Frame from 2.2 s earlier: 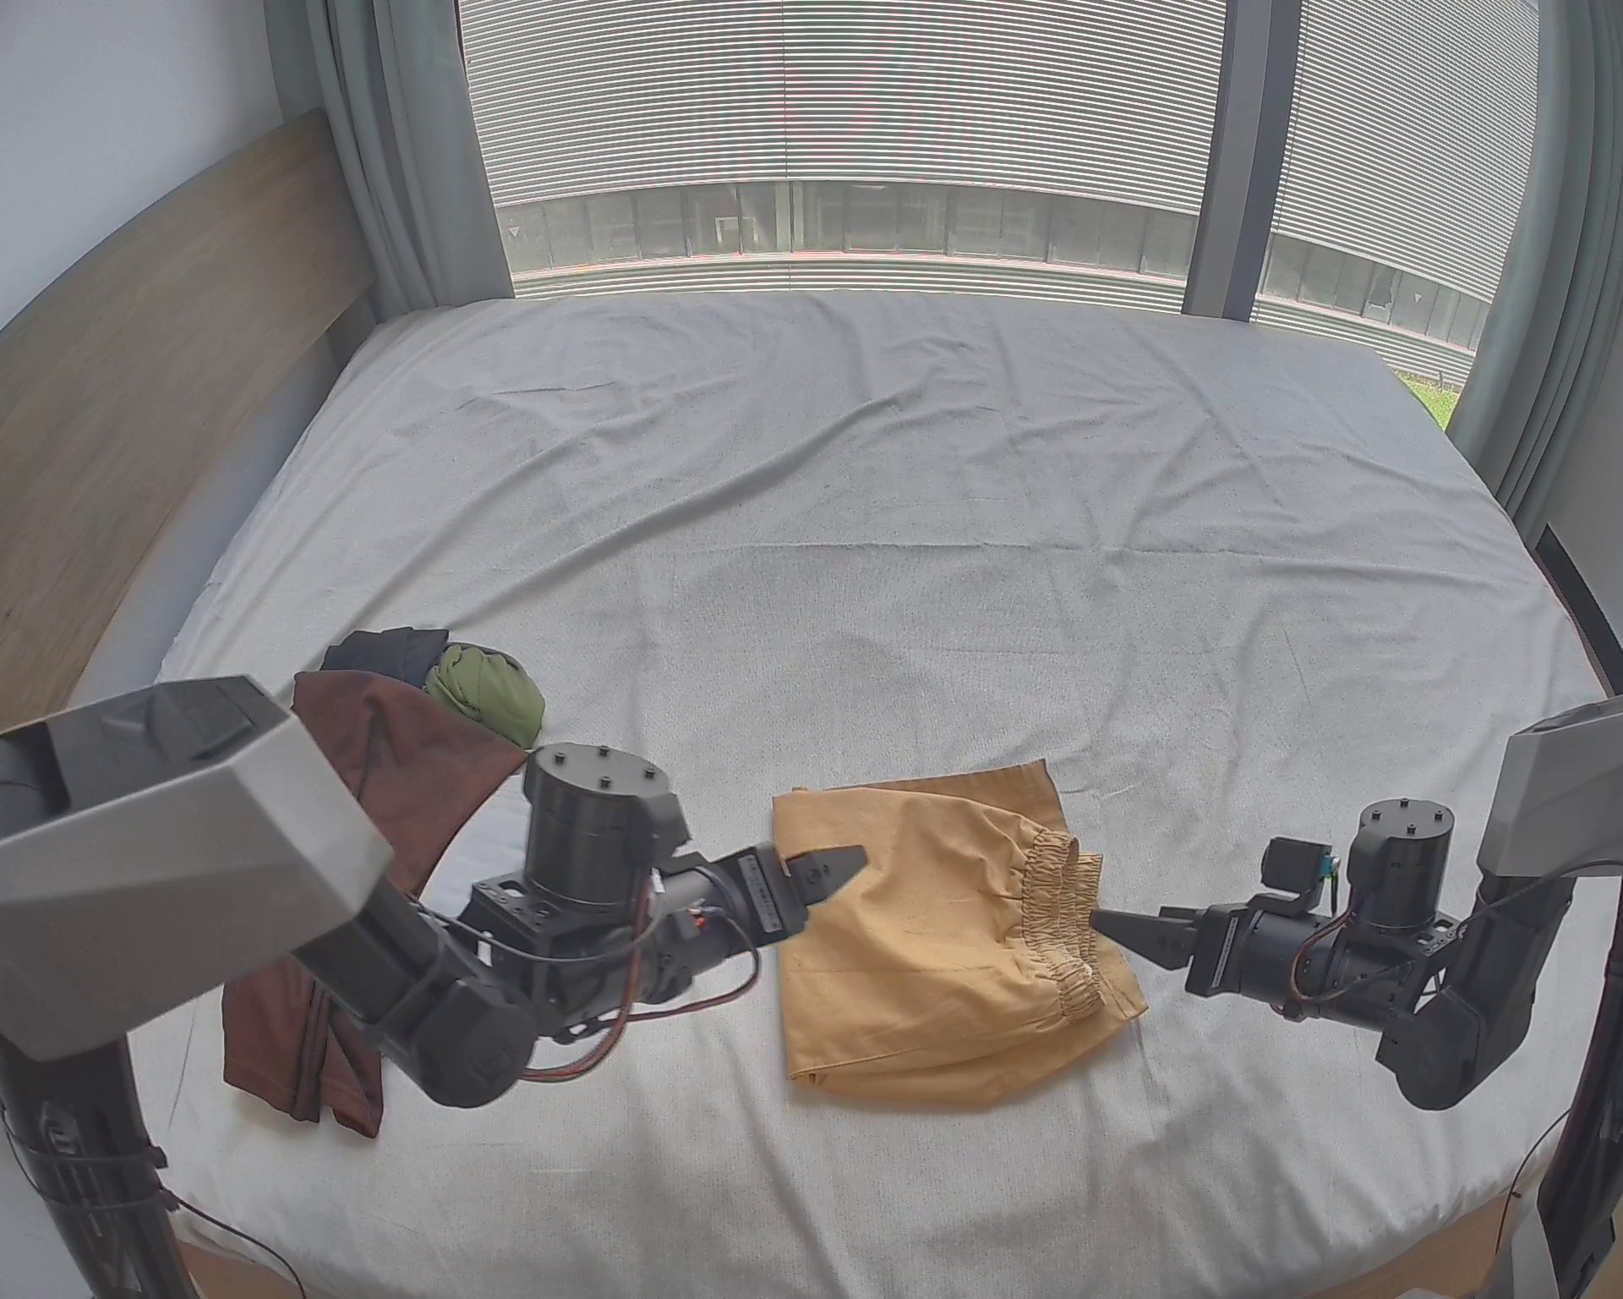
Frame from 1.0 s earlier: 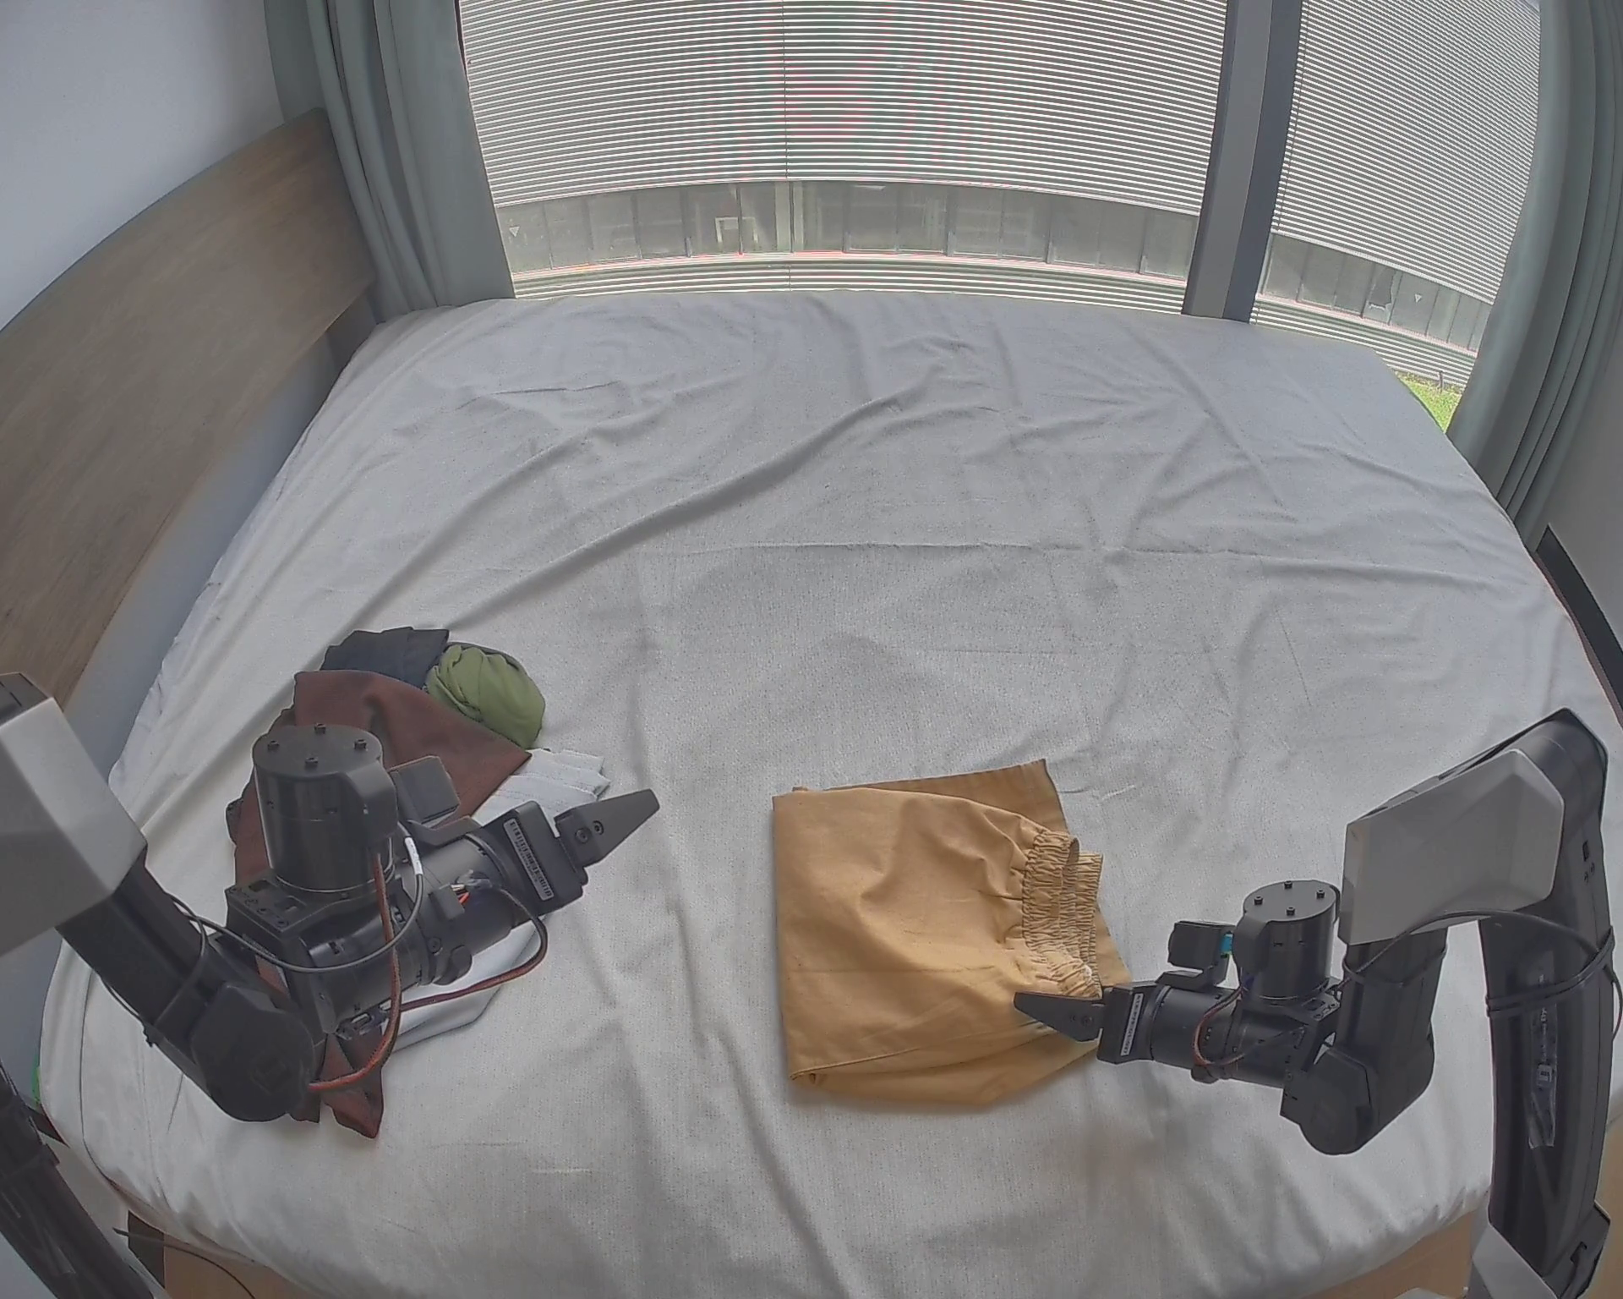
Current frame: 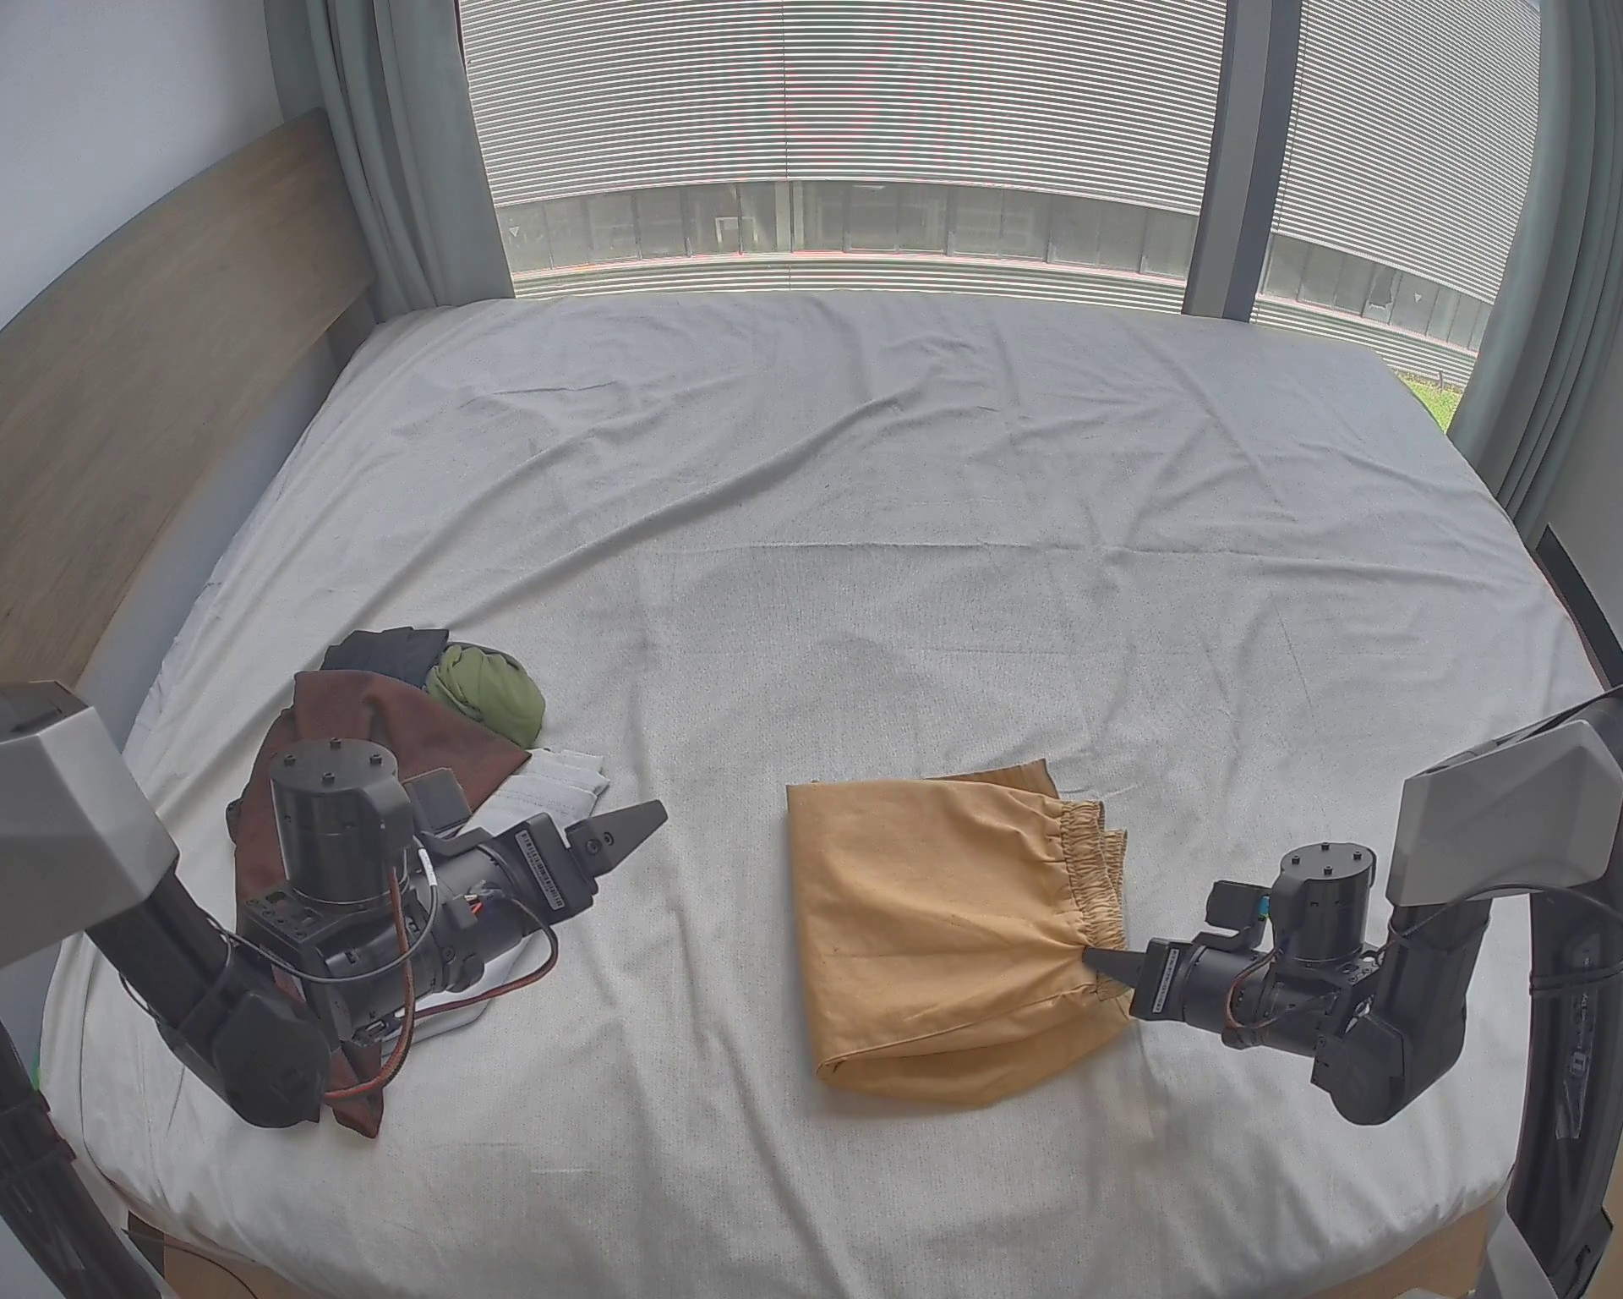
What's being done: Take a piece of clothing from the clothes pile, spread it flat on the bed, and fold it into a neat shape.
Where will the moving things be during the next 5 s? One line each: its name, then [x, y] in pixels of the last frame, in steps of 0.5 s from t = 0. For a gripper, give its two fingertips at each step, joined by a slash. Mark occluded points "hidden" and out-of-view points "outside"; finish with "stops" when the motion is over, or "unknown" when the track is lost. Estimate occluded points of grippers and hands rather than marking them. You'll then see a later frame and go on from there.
tan shorts: [951, 934] [951, 936] [951, 936] [948, 936] [944, 924] [939, 913] [933, 890] [922, 829] [901, 733] [875, 675] [855, 682]
robot's left gripper: [562, 854]/[658, 809] [563, 860]/[659, 816] [564, 862]/[660, 818] [556, 854]/[650, 810] [554, 854]/[647, 810] [542, 849]/[633, 803] [540, 844]/[631, 799] [541, 844]/[631, 799] [535, 847]/[626, 802] [513, 849]/[603, 807] [510, 848]/[600, 807]
robot's right gripper: [1091, 945]/[1103, 946] [1068, 957]/[1127, 958] [1065, 973]/[1142, 979] [1004, 955]/[1076, 981] [1027, 962]/[1044, 968] [1010, 936]/[1023, 939] [1009, 871]/[1022, 874] [988, 773]/[1002, 779] [960, 647]/[974, 655] [932, 571]/[945, 580] [895, 537]/[908, 546]

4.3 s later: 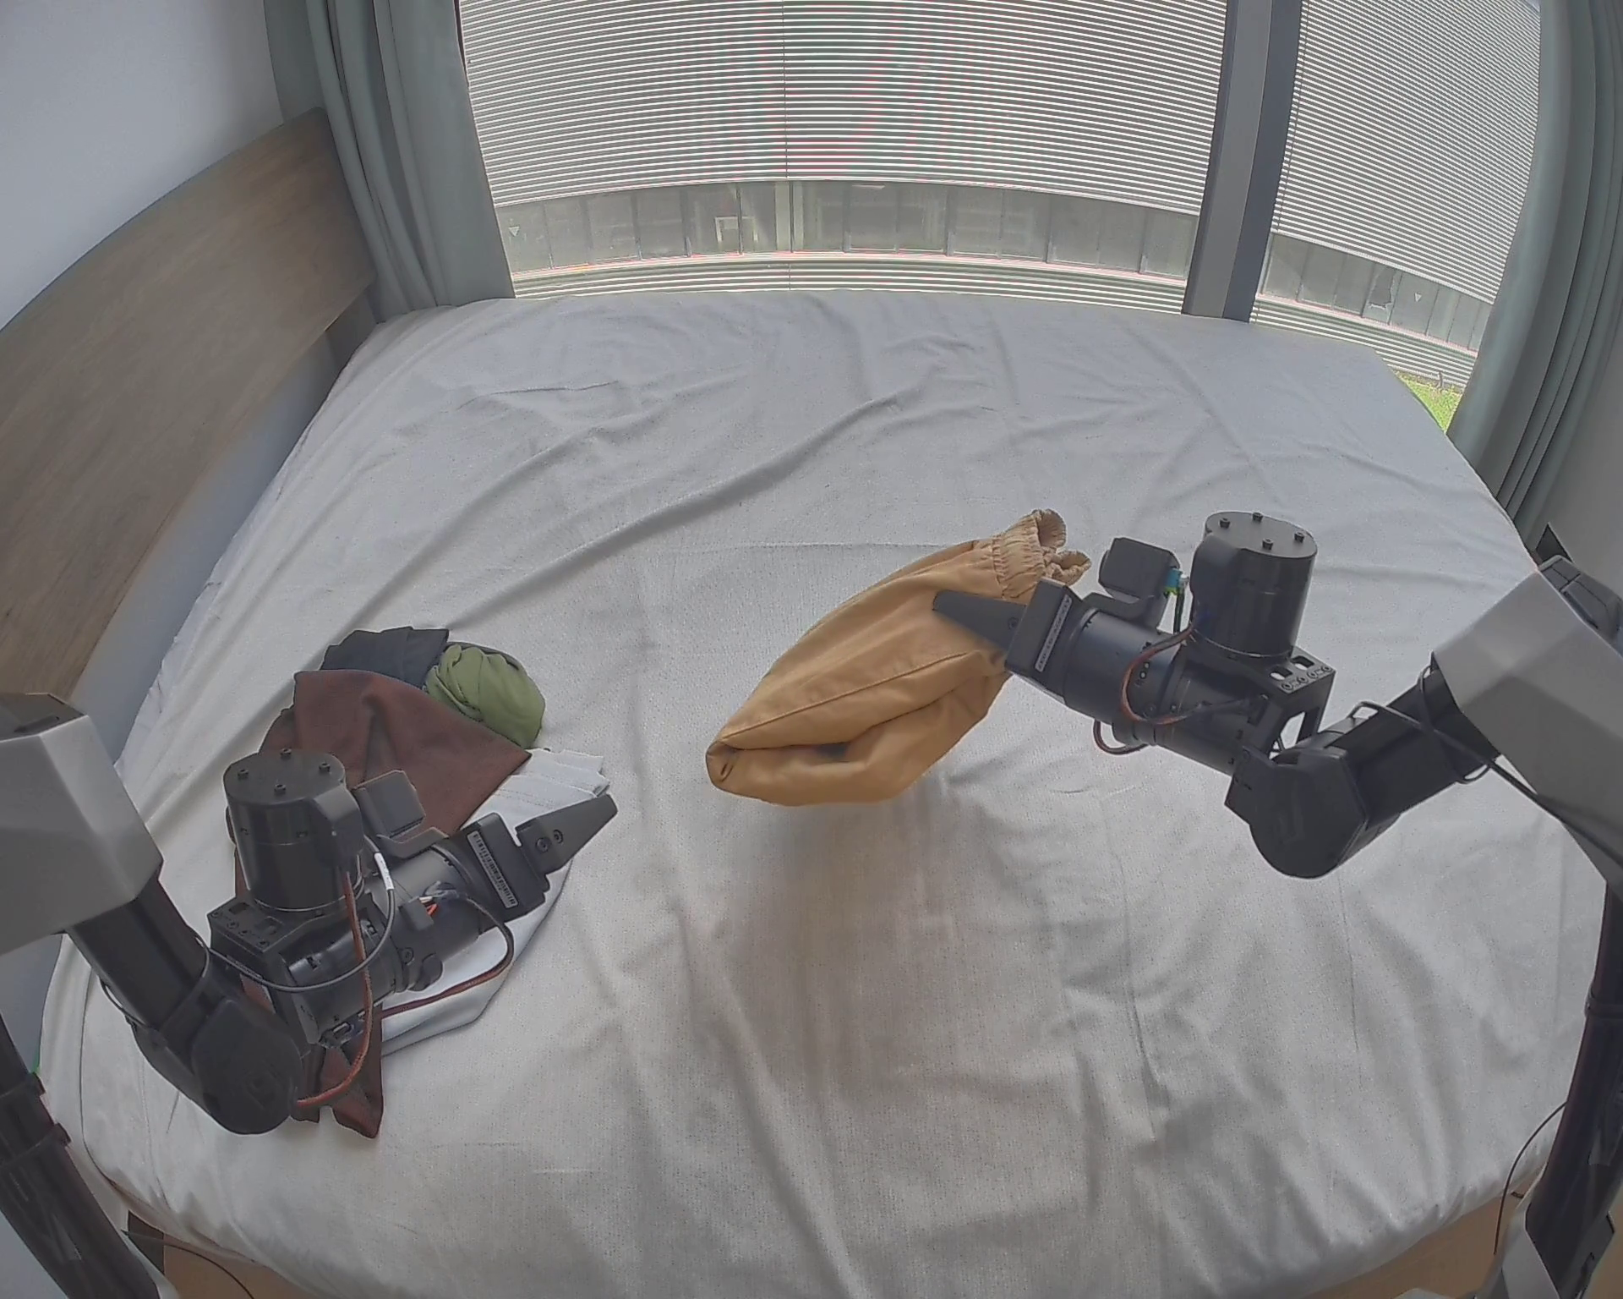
tan shorts: [882, 672] [863, 679] [843, 686] [852, 716] [867, 751] stops
robot's left gripper: [519, 847]/[608, 803] [510, 849]/[601, 807] [508, 850]/[598, 808] [508, 851]/[598, 809] [509, 852]/[598, 810] [507, 849]/[596, 806] [502, 844]/[590, 801] [502, 845]/[590, 802] [490, 812]/[577, 767] [373, 770]/[453, 740] [174, 876]/[213, 903]
robot's right gripper: [943, 594]/[956, 603] [911, 546]/[925, 555] [874, 590]/[888, 598] [931, 736]/[944, 741] [912, 793]/[974, 809] [891, 942]/[972, 937] [819, 805]/[899, 806] [901, 760]/[970, 777] [927, 717]/[998, 737] [1149, 620]/[1212, 626] [1501, 773]/[1513, 731]

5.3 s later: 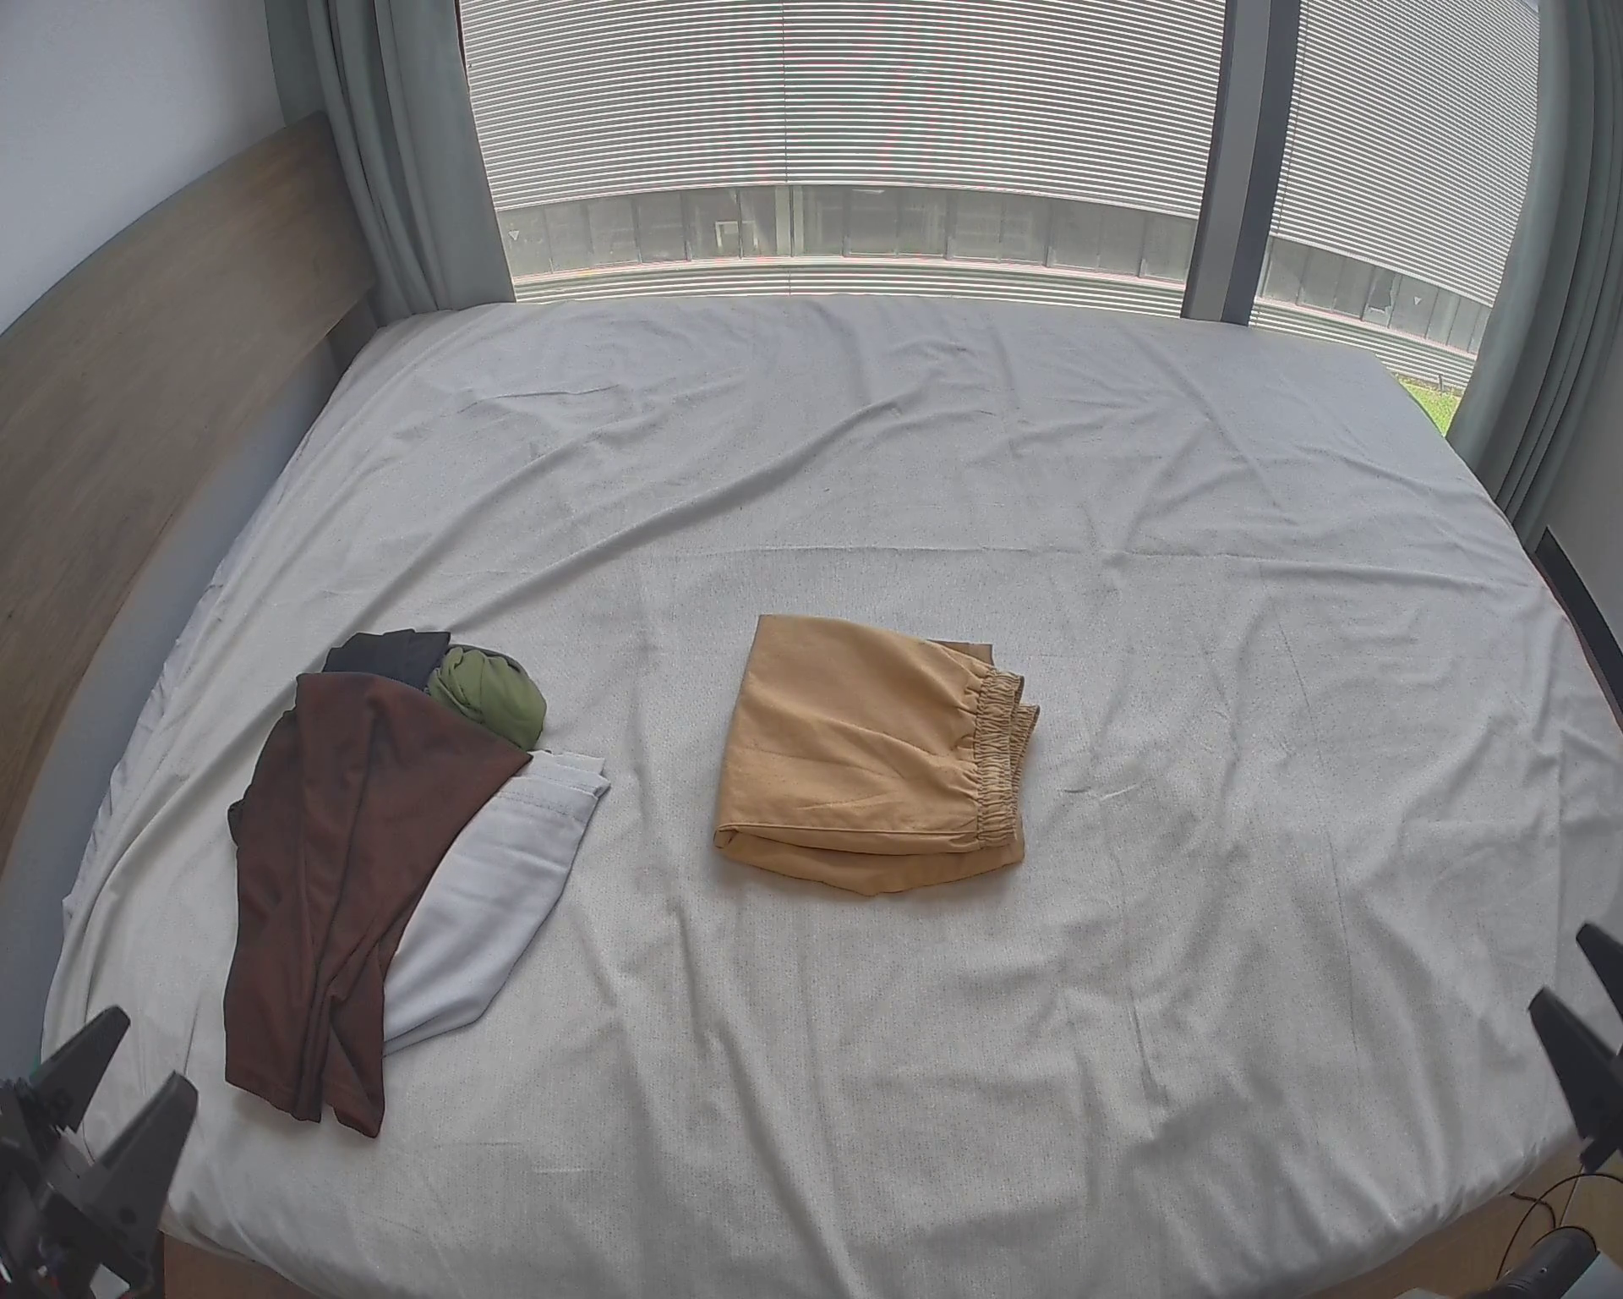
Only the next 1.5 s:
robot's left gripper: [119, 1002]/[177, 1070] [66, 1078]/[166, 1131] [80, 1093]/[191, 1157] [70, 1087]/[184, 1150]
robot's right gripper: [1548, 976]/[1588, 915] [1550, 1059]/outside [1539, 1076]/[1621, 1021] [1535, 1079]/[1619, 1022]

